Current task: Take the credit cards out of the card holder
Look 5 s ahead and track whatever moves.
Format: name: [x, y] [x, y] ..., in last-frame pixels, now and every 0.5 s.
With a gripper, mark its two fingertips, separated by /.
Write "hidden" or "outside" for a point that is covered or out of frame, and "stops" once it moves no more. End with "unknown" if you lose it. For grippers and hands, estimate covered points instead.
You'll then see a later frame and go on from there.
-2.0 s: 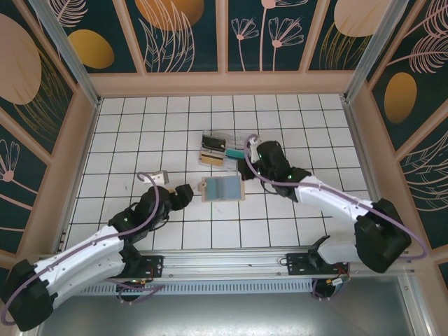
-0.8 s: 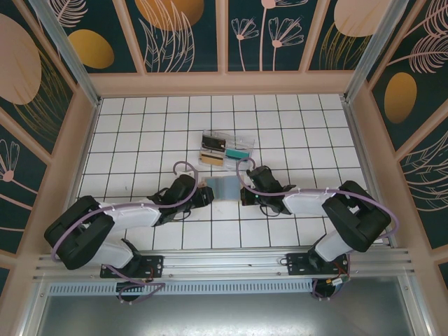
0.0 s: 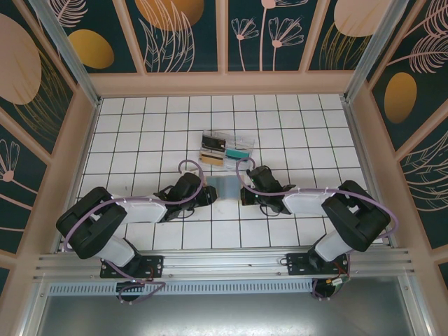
robot's left gripper: [206, 194]/[215, 193] [205, 191]/[215, 189] [205, 192]/[215, 191] [208, 193]/[218, 191] [210, 192]/[225, 190] [220, 188]/[231, 187] [227, 188]/[236, 187] [208, 185]/[211, 185] [204, 188]/[207, 187] [208, 188]/[211, 188] [210, 188]/[213, 188]
robot's right gripper: [243, 194]/[243, 194] [242, 193]/[242, 193] [242, 193]/[242, 193] [242, 193]/[242, 193] [242, 193]/[242, 193] [243, 192]/[244, 192] [252, 185]/[252, 185] [238, 185]/[238, 185] [234, 186]/[234, 186] [232, 187]/[233, 187] [229, 186]/[230, 187]

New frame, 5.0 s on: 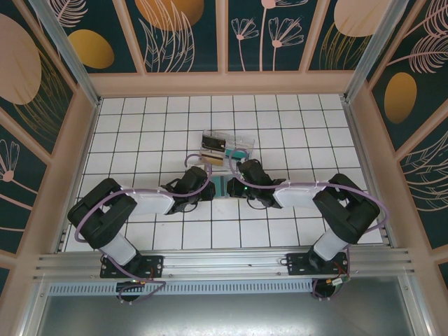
teal credit card: [218, 186] [220, 185] [220, 185] [220, 185] [220, 185] [223, 185] [224, 185] [226, 185] [230, 185] [233, 186] [236, 187]
robot's right gripper: [229, 186]/[230, 187] [228, 186]/[230, 186] [227, 184]/[229, 184] [227, 184]/[229, 185] [228, 185]/[228, 185] [233, 185]/[233, 185] [231, 185]/[233, 185] [231, 184]/[231, 184] [242, 187]/[242, 187] [251, 180]/[251, 180] [249, 184]/[252, 185]

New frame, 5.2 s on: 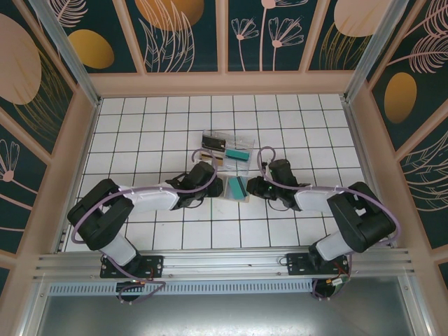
teal credit card: [237, 188] [237, 188] [239, 187] [239, 186] [243, 173] [233, 152] hidden hidden hidden hidden hidden
robot's left gripper: [214, 185]/[220, 184] [226, 187]/[229, 187] [228, 186]/[231, 187] [229, 187]/[231, 187] [219, 176]/[232, 176] [186, 178]/[207, 175] [166, 183]/[186, 177] [163, 185]/[183, 177] stops
robot's right gripper: [247, 186]/[250, 187] [243, 182]/[246, 183] [243, 185]/[246, 185] [242, 183]/[242, 183] [248, 174]/[248, 174] [237, 148]/[237, 147] [235, 152]/[235, 151] [237, 154]/[237, 154] [237, 157]/[237, 156] [239, 155]/[240, 151] [240, 152]/[242, 147]

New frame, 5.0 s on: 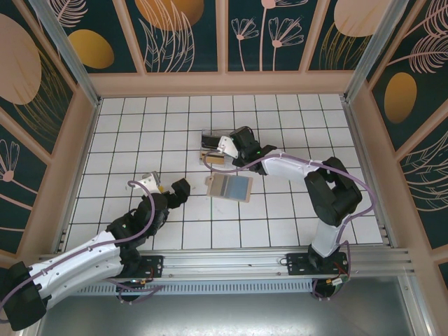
robot's left gripper: [163, 187]/[183, 180] [165, 188]/[186, 181] [190, 190]/[207, 188] [207, 190]/[221, 188] [210, 188]/[224, 186] [211, 187]/[225, 186] [208, 185]/[222, 183] [212, 187]/[225, 185] [217, 187]/[232, 185] [217, 186]/[232, 185] [208, 185]/[223, 182]
robot's right gripper: [240, 152]/[242, 147] [238, 145]/[241, 142] [244, 166]/[247, 164] [249, 188]/[251, 188] stops

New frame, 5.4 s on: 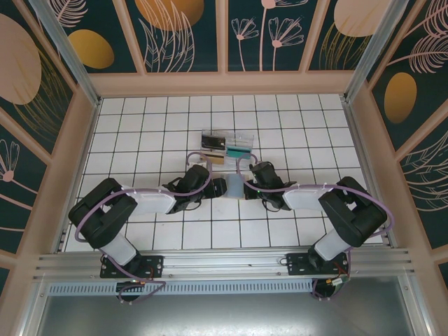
robot's left gripper: [209, 187]/[224, 185] [213, 186]/[227, 184] [214, 186]/[231, 185] [214, 185]/[233, 184] [209, 182]/[223, 181] [209, 184]/[218, 183] [212, 183]/[222, 183] [213, 186]/[222, 185] [213, 183]/[223, 181] [214, 185]/[223, 184] [218, 185]/[227, 184]
robot's right gripper: [246, 187]/[248, 186] [247, 186]/[248, 186] [247, 186]/[248, 186] [246, 186]/[249, 186] [243, 179]/[247, 179] [231, 182]/[233, 183] [230, 181]/[233, 181] [230, 180]/[232, 181] [233, 182]/[235, 183] stops

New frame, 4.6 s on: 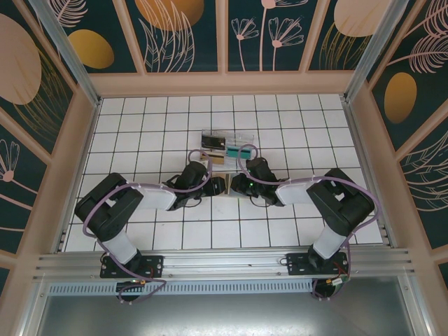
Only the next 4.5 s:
gold credit card: [222, 184] [225, 184] [225, 184] [226, 184] [227, 184] [229, 185] [233, 185] stops
robot's right gripper: [232, 183]/[235, 184] [232, 183]/[235, 184] [232, 179]/[234, 180] [234, 183]/[236, 184] [234, 183]/[235, 184] [237, 184]/[238, 184] [241, 184]/[241, 184] [247, 185]/[247, 185] [244, 185]/[246, 186] [242, 184]/[242, 184]

